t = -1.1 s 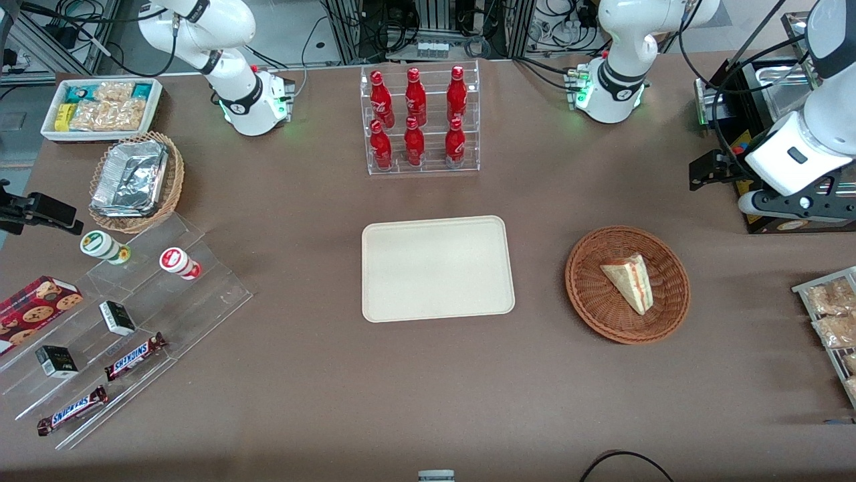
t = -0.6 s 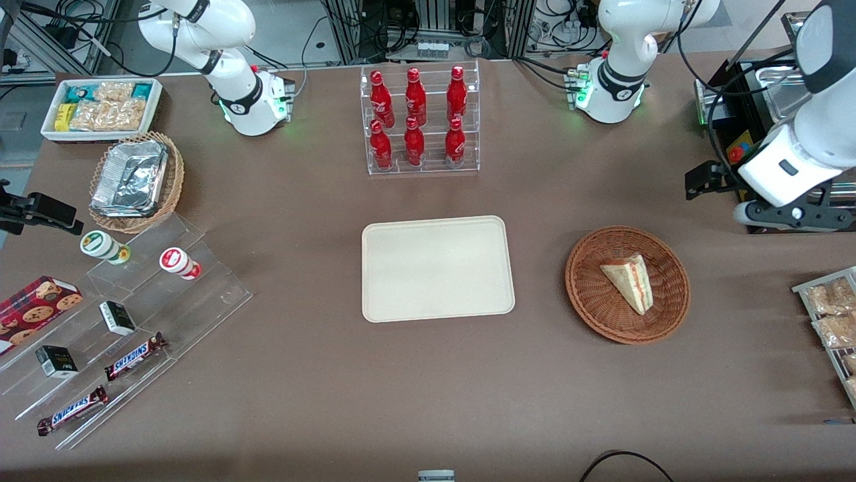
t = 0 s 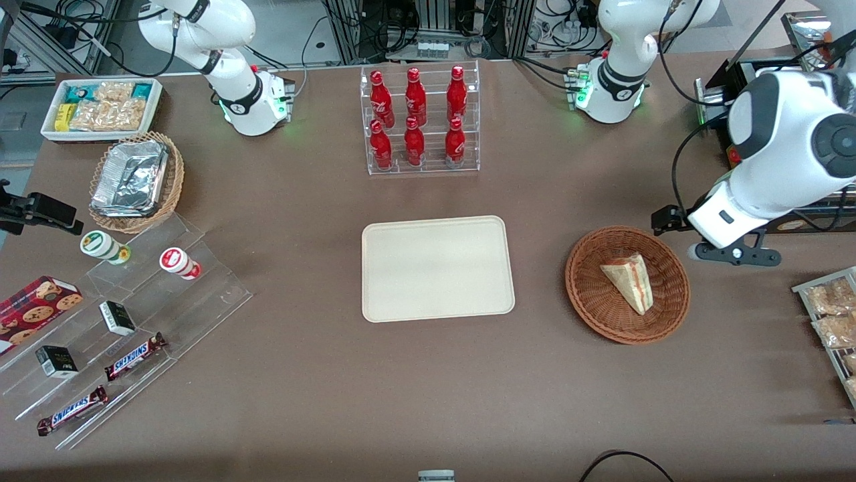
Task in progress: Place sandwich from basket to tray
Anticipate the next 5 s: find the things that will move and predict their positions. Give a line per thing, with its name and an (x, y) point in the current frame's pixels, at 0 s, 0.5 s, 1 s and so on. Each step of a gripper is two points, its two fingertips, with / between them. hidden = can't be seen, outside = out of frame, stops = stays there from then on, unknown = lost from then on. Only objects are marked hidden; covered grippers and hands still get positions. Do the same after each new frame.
triangular sandwich: (631, 283) (631, 283) (631, 283) (631, 283) (631, 283) (631, 283) (632, 282) (610, 276) (548, 272) (487, 271) (444, 269)
gripper: (657, 232)/(703, 237) (638, 248)/(680, 251) (634, 261)/(670, 251) (628, 269)/(658, 248) (622, 274)/(649, 254) (616, 279)/(643, 259) (618, 276)/(636, 264) (620, 262)/(627, 258) (548, 253)/(555, 251) (464, 250)/(471, 249) (427, 253)/(433, 252)

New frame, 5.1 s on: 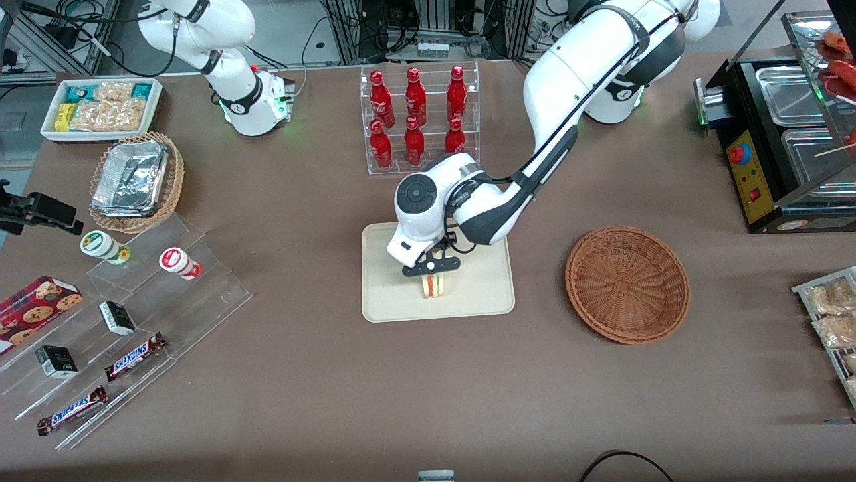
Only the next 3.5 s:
gripper: (427, 254)/(433, 252) (431, 254)/(437, 253) (424, 257)/(442, 253) (414, 256)/(452, 245) (472, 267)/(511, 251) (545, 274)/(588, 261) (596, 243)/(643, 236) (676, 194)/(729, 195)

